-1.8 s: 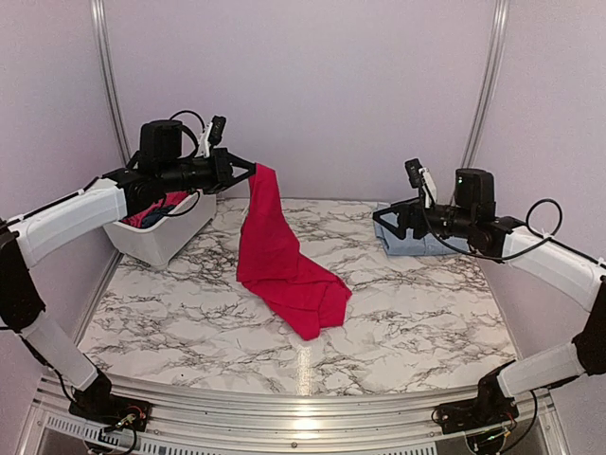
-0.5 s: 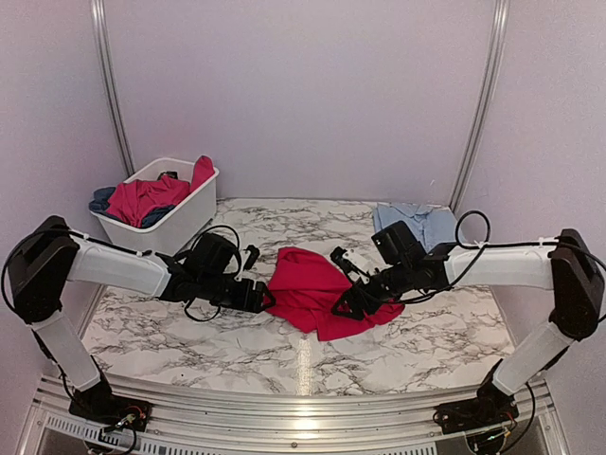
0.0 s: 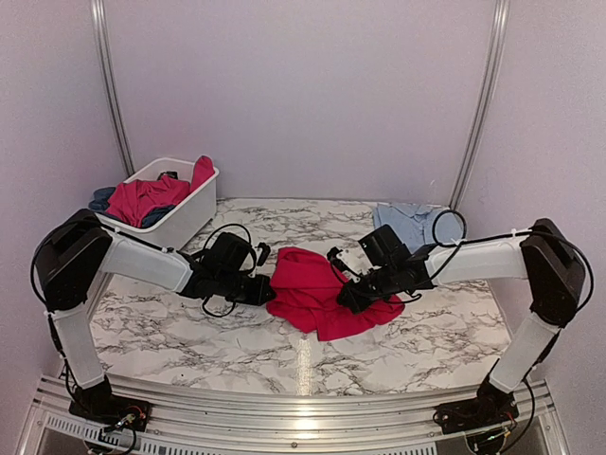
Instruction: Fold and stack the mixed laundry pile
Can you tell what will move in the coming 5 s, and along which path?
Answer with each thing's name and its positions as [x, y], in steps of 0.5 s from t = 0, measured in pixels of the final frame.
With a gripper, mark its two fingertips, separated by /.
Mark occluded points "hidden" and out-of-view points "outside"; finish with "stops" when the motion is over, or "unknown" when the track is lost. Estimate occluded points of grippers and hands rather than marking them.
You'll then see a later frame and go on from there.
red T-shirt: [324, 295] [316, 284] [312, 295] [309, 306] [306, 311] [307, 310] [314, 301] [328, 276] [338, 247] [339, 208] [339, 176]
robot's left gripper: [273, 295]/[274, 296] [260, 251]/[260, 251] [256, 240]/[263, 242] [213, 276]/[235, 282] [207, 307]/[229, 312] [212, 315]/[233, 321] [219, 343]/[235, 346] [222, 288]/[222, 288] [215, 196]/[215, 196] [220, 76]/[220, 76] [218, 172]/[218, 172]
robot's right gripper: [337, 301]/[337, 301] [387, 247]/[387, 247] [418, 240]/[420, 240] [379, 295]/[389, 292] [363, 336]/[373, 333] [366, 326]/[366, 326] [378, 251]/[378, 251] [422, 196]/[422, 196] [455, 129]/[455, 129] [454, 47]/[454, 47] [469, 118]/[469, 118]

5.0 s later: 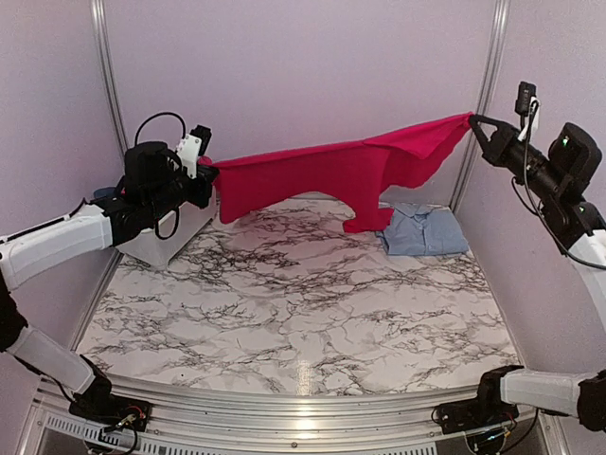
red T-shirt: [340, 171] [319, 282] [323, 287] [322, 287] [322, 287] [322, 287] [313, 289] stops
robot's left gripper: [218, 172]/[218, 172] [218, 297]/[230, 308] [222, 296]/[241, 304] [210, 312]/[226, 314] [188, 303]/[200, 303] [237, 309]/[242, 309] [198, 300]/[206, 299] [198, 302]/[215, 301] [186, 332]/[204, 331] [171, 342]/[191, 339] [186, 331]/[186, 331]
robot's right gripper: [469, 118]/[469, 118] [461, 251]/[467, 254] [438, 261]/[451, 268] [419, 281]/[433, 286] [416, 280]/[431, 285] [413, 278]/[427, 283] [408, 286]/[421, 291] [391, 315]/[406, 317] [397, 359]/[420, 353] [400, 376]/[424, 368] [411, 352]/[411, 352]

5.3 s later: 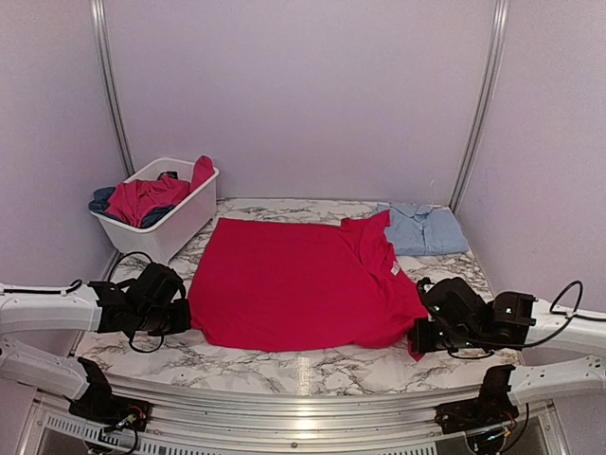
red T-shirt: [307, 286] [306, 285] [306, 284] [308, 271] [333, 217] [340, 218] [339, 244] [338, 271] [338, 277] [337, 272] [378, 205]
robot's left gripper: [188, 319]/[188, 319] [174, 334]/[193, 331] [188, 334]/[195, 333] [196, 299]/[196, 299] [190, 170]/[190, 170] [159, 103]/[159, 103] [176, 112]/[176, 112] [224, 190]/[224, 190] [232, 195]/[232, 195] [224, 214]/[224, 214] [198, 109]/[198, 109]
robot's right gripper: [409, 334]/[409, 334] [410, 329]/[410, 329] [411, 327]/[411, 327] [415, 304]/[415, 304] [464, 143]/[464, 143] [516, 66]/[516, 66] [474, 81]/[474, 81] [425, 176]/[425, 176] [414, 188]/[414, 188] [420, 202]/[420, 202] [503, 83]/[503, 83]

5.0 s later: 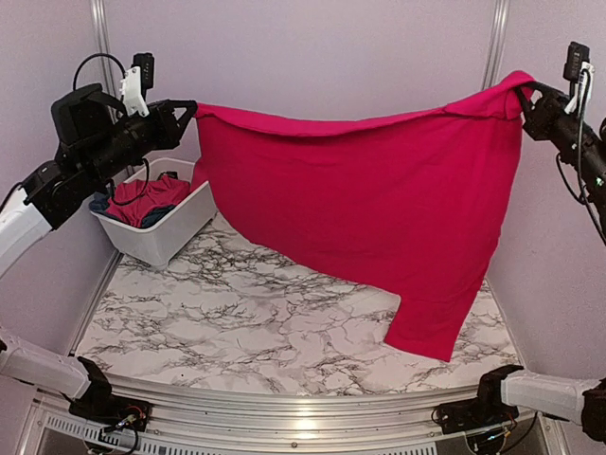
red T-shirt: [379, 203] [371, 183] [334, 274] [325, 302] [327, 306] [326, 309] [321, 309] [316, 308] stops
robot's left gripper: [195, 105]/[195, 105] [171, 56]/[171, 56] [208, 172]/[208, 172] [226, 213]/[226, 213] [220, 199]/[240, 197] [224, 221]/[240, 222] [223, 256]/[231, 257] [198, 261]/[206, 262] [203, 240]/[225, 243] [186, 302]/[210, 306] [180, 321]/[204, 323]
robot's right gripper: [510, 79]/[510, 79] [562, 42]/[562, 42] [432, 177]/[432, 177] [406, 209]/[406, 209] [397, 185]/[415, 187] [411, 220]/[424, 221] [411, 255]/[424, 256] [417, 259]/[429, 260] [372, 273]/[386, 269] [378, 345]/[395, 333] [391, 410]/[403, 393]

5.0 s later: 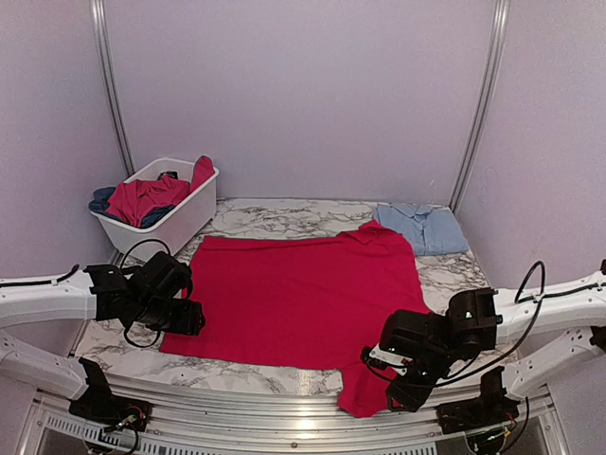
red T-shirt: [314, 308] [314, 308] [314, 307] [313, 307] [313, 307] [311, 305] [308, 289] [306, 281] stops
robot's left gripper: [180, 320]/[204, 323] [180, 325]/[204, 327] [166, 336]/[184, 335] [155, 349]/[172, 345] [159, 350]/[166, 348] [164, 340]/[164, 340] [161, 304]/[161, 304] [173, 280]/[173, 280] [182, 274]/[182, 274] [186, 275]/[186, 275] [178, 273]/[197, 269]
robot's right gripper: [390, 408]/[403, 391] [397, 413]/[407, 399] [404, 400]/[404, 400] [404, 390]/[404, 390] [403, 387]/[403, 387] [401, 365]/[401, 365] [406, 296]/[406, 296] [406, 257]/[406, 257] [396, 249]/[396, 249] [393, 248]/[393, 248] [387, 254]/[403, 247]

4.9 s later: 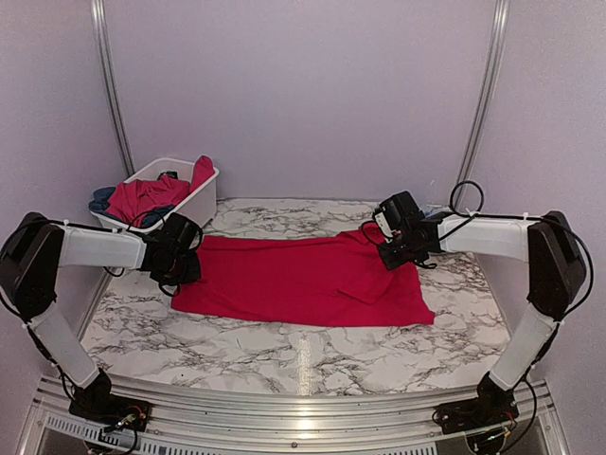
robot's left gripper: [183, 274]/[192, 273] [161, 289]/[187, 281] [158, 310]/[180, 302] [168, 305]/[183, 300] [173, 298]/[173, 298] [166, 303]/[166, 303] [148, 309]/[168, 301] [163, 277]/[184, 270] [171, 275]/[193, 270] stops
robot's right gripper: [389, 255]/[398, 251] [403, 271]/[426, 267] [417, 303]/[433, 304] [418, 317]/[423, 317] [421, 313]/[421, 313] [420, 323]/[420, 323] [414, 325]/[436, 316] [383, 284]/[401, 284] [364, 291]/[380, 294] [374, 288]/[389, 293] [366, 276]/[377, 280]

